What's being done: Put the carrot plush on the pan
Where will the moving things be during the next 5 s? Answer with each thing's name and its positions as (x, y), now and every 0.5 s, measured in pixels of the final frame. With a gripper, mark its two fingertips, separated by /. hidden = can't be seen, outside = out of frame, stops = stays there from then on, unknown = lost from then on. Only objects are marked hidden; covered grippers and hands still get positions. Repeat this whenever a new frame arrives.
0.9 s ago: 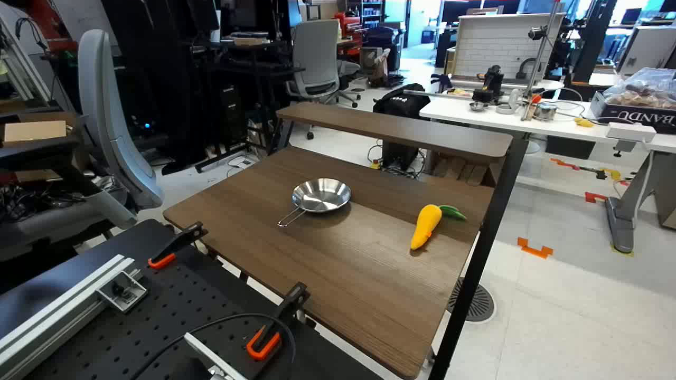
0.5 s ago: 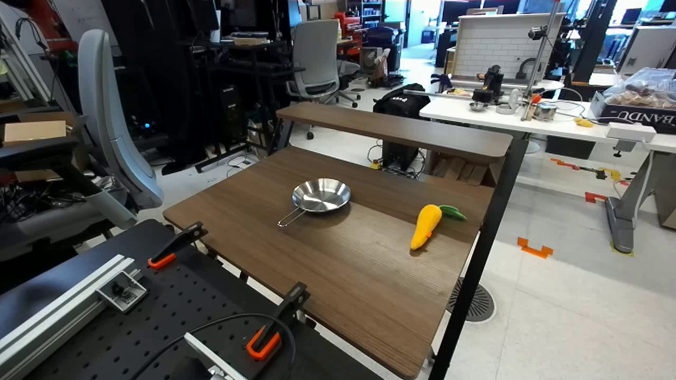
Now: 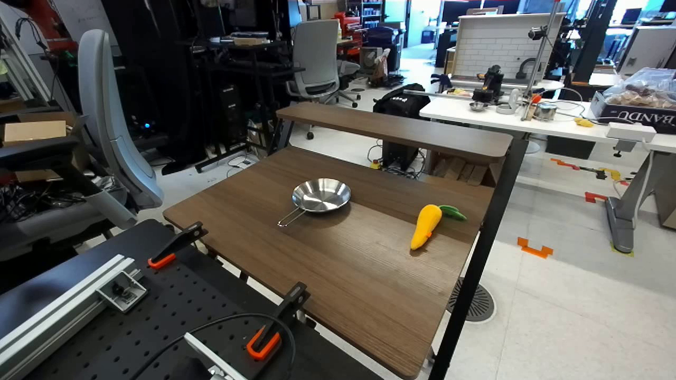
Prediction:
gripper: (215, 34)/(174, 35) (267, 81)/(225, 80) (320, 154)/(280, 140) (375, 173)/(336, 158) (422, 185)/(381, 171) (433, 206)/(395, 193) (435, 209)/(398, 198) (458, 213)/(417, 202) (458, 223)/(416, 211) (444, 233)/(406, 222) (439, 237)/(422, 232)

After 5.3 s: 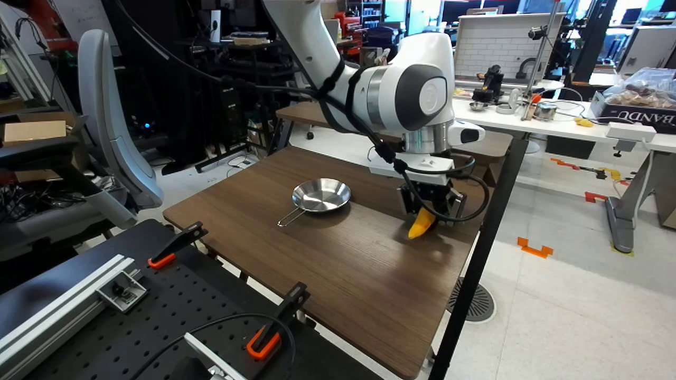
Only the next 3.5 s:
orange carrot plush with green leaves: (430, 216) (405, 195) (379, 174) (354, 160) (328, 161) (318, 184) (319, 194) (319, 194)
gripper: (433, 234)/(429, 233) (418, 223)/(415, 222) (394, 191)/(390, 191) (355, 174)/(352, 174) (326, 173)/(322, 173) (328, 178)/(305, 178) (334, 175)/(299, 174) (330, 167)/(293, 165)

